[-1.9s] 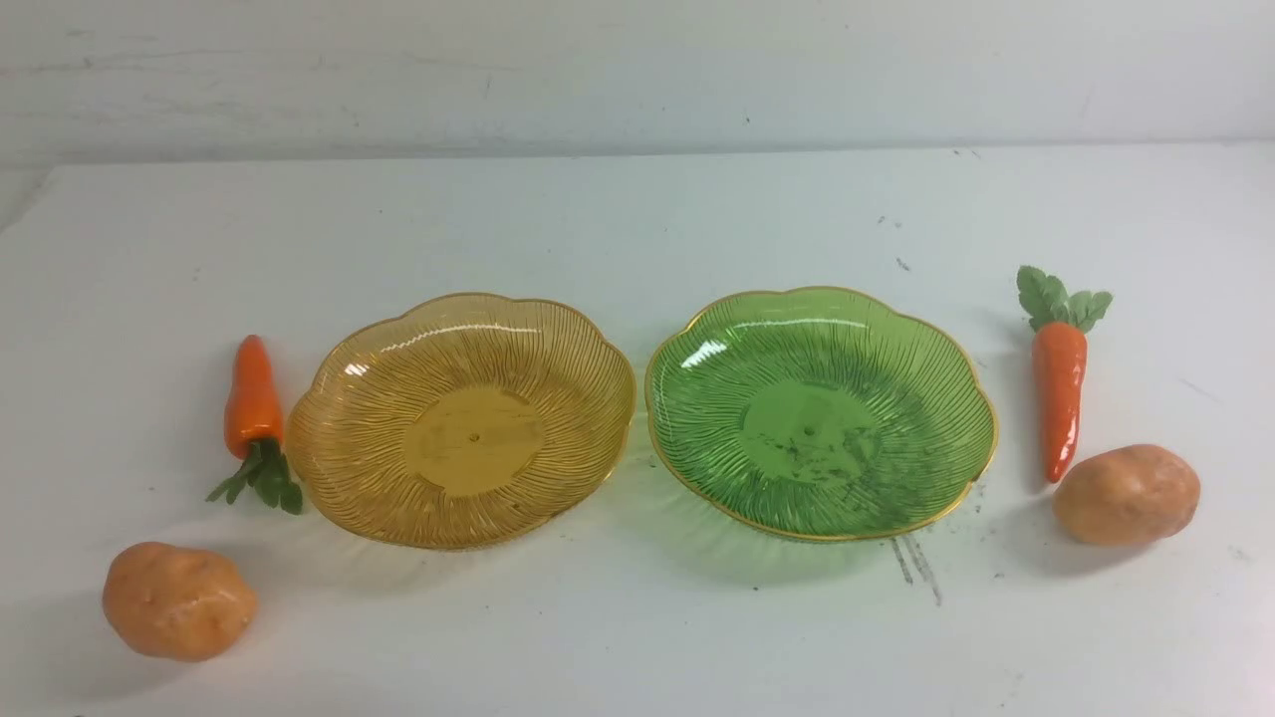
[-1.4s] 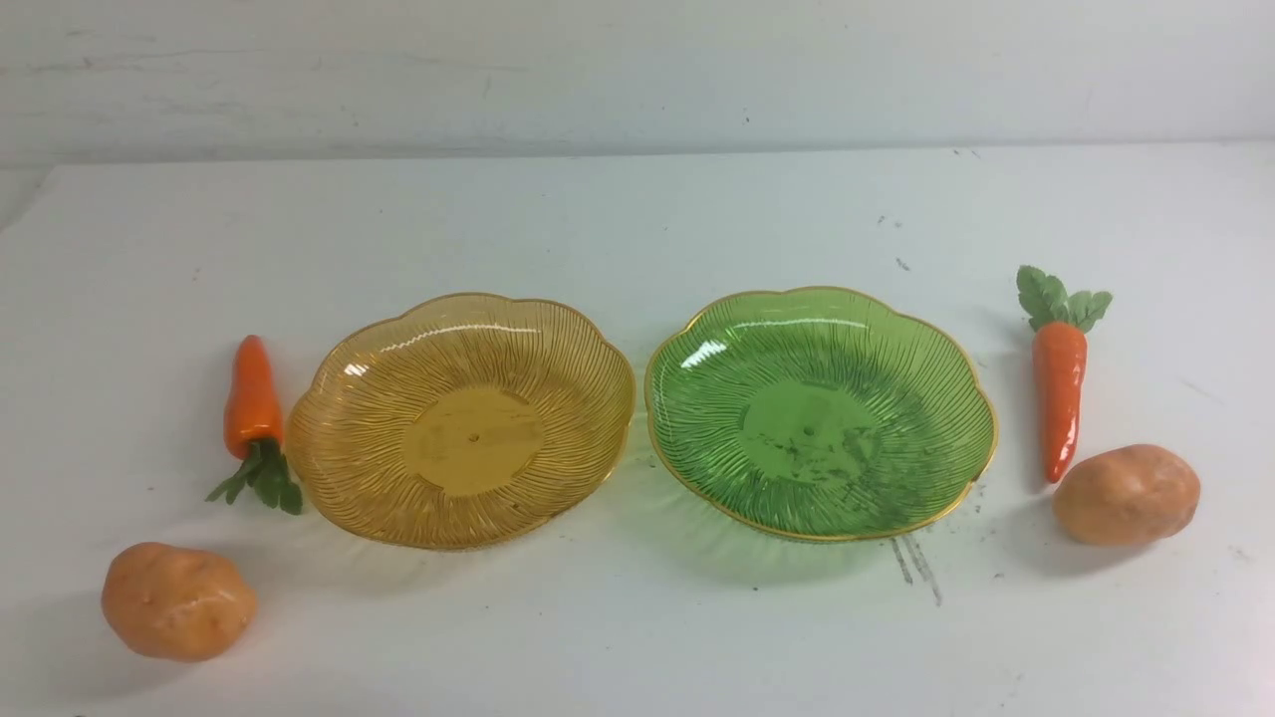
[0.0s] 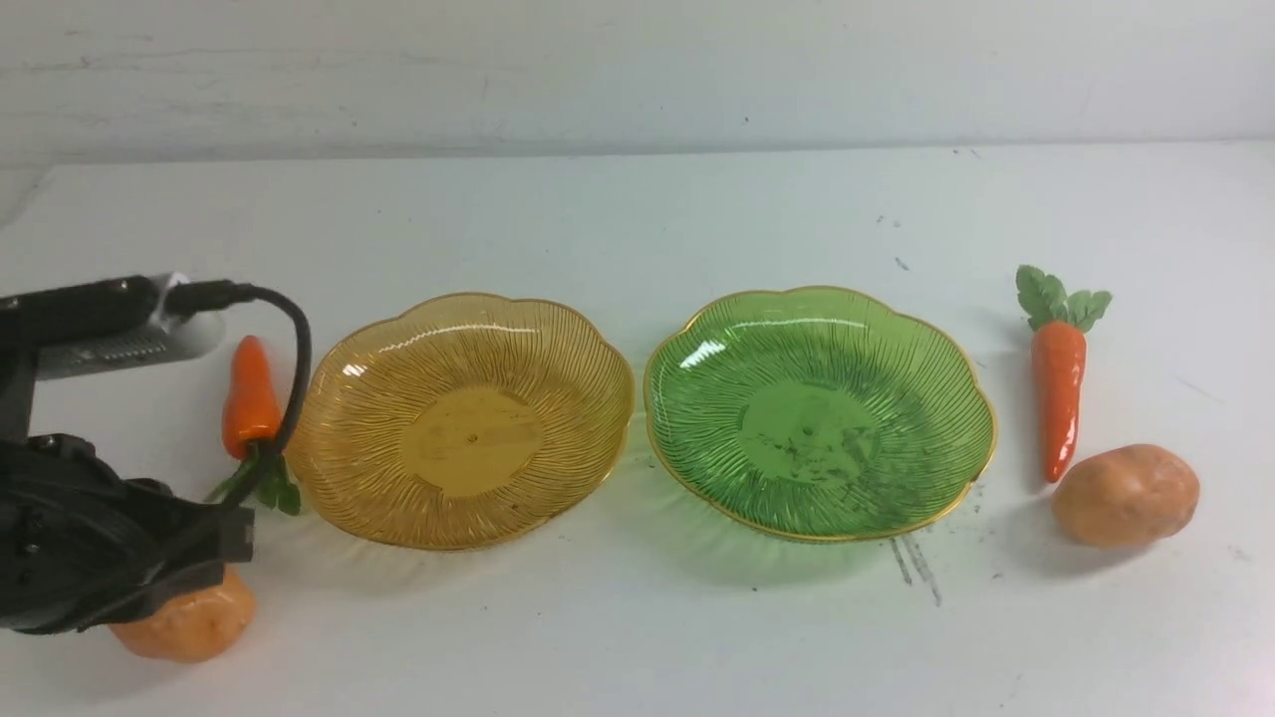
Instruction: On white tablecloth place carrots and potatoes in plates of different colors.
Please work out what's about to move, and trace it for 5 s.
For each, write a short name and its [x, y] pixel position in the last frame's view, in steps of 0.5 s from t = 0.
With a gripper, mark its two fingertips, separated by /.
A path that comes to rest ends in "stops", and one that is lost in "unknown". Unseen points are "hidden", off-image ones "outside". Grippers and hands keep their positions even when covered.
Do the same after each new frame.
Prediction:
plump brown potato: [179, 601] [179, 601] [179, 601] [225, 523] [323, 411] [413, 401] [424, 421] [426, 431] stops
oval brown potato: [1126, 496] [1126, 496] [1126, 496] [1126, 496] [1126, 496] [1126, 496] [1126, 496] [1132, 501] [1142, 511] [1084, 470] [759, 233]
left gripper: [251, 538]/[215, 574] [238, 546]/[173, 598] [224, 554]/[131, 622] [262, 483]/[166, 536] [357, 378]/[271, 402] [435, 384]/[338, 398] [387, 382]/[338, 397] [344, 367]/[329, 386] [325, 356]/[310, 375] [303, 345]/[288, 365] [267, 337]/[251, 361]
right gripper: outside outside [1179, 554]/[1187, 594] [1180, 546]/[1187, 587] [1189, 523]/[1194, 564] outside [1231, 412]/[1243, 418] [1198, 433]/[1236, 445] [1144, 467]/[1225, 490] [1036, 445]/[1150, 474] [715, 201]/[823, 217]

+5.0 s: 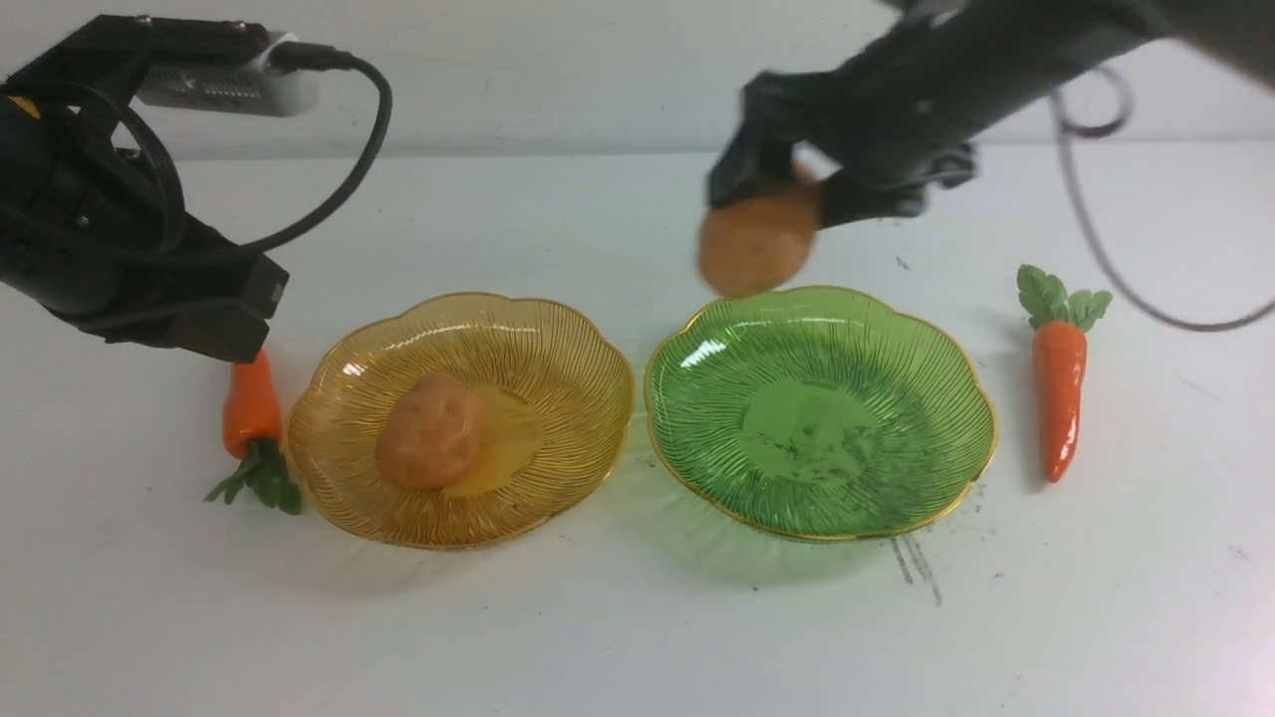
oval brown potato: [759, 233] [549, 378] [537, 408] [526, 406] stops
carrot with dark green leaves: [253, 424] [253, 424] [253, 424] [250, 424] [236, 424] [337, 353] [614, 314] [789, 420] stops
carrot with light green leaves: [1060, 366] [1060, 366] [1060, 366] [1060, 366] [1060, 366] [1060, 366] [1060, 366] [1060, 366] [1060, 366] [1060, 366] [960, 159]
left gripper: [267, 337]/[251, 361] [261, 340]/[245, 366] [229, 346]/[212, 371] [146, 351]/[128, 373] [219, 396]/[173, 406] [371, 357]/[311, 359] [642, 307]/[592, 312] [751, 315]/[716, 332] [589, 220]/[567, 241] [388, 221]/[371, 241] [365, 215]/[345, 237]
right gripper: [715, 201]/[823, 217] [514, 355]/[608, 357] [568, 308]/[648, 311] [792, 77]/[804, 94] [954, 86]/[966, 108] [1069, 89]/[1080, 113] [1117, 80]/[1127, 103] [1186, 107]/[1196, 126] [1177, 234]/[1202, 247] [1026, 422]/[1090, 426] [938, 229]/[990, 233]

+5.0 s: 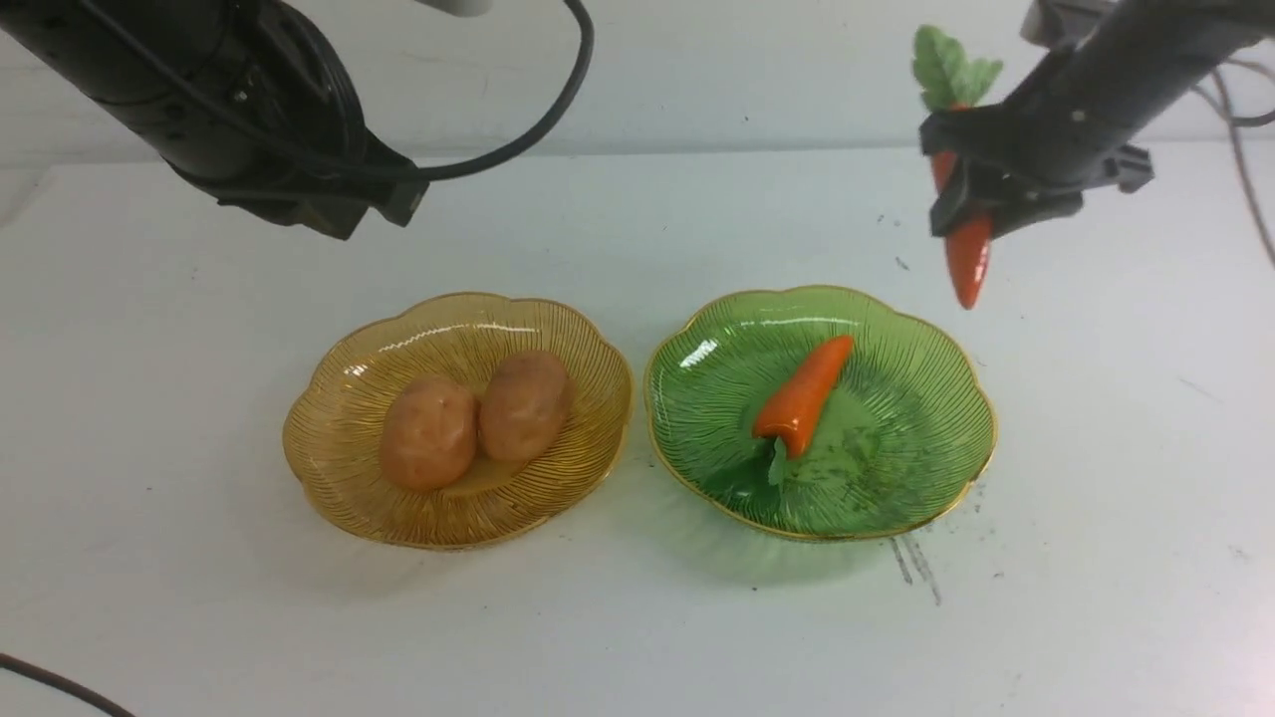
carrot with light green leaves: [960, 159] [884, 328] [865, 396] stops
left gripper: [365, 215]/[345, 237] [346, 225]/[327, 246] [323, 227]/[305, 249] [315, 319]/[289, 361] [201, 354]/[169, 434] [128, 501]/[121, 556] [84, 590]/[92, 629] outside outside outside outside

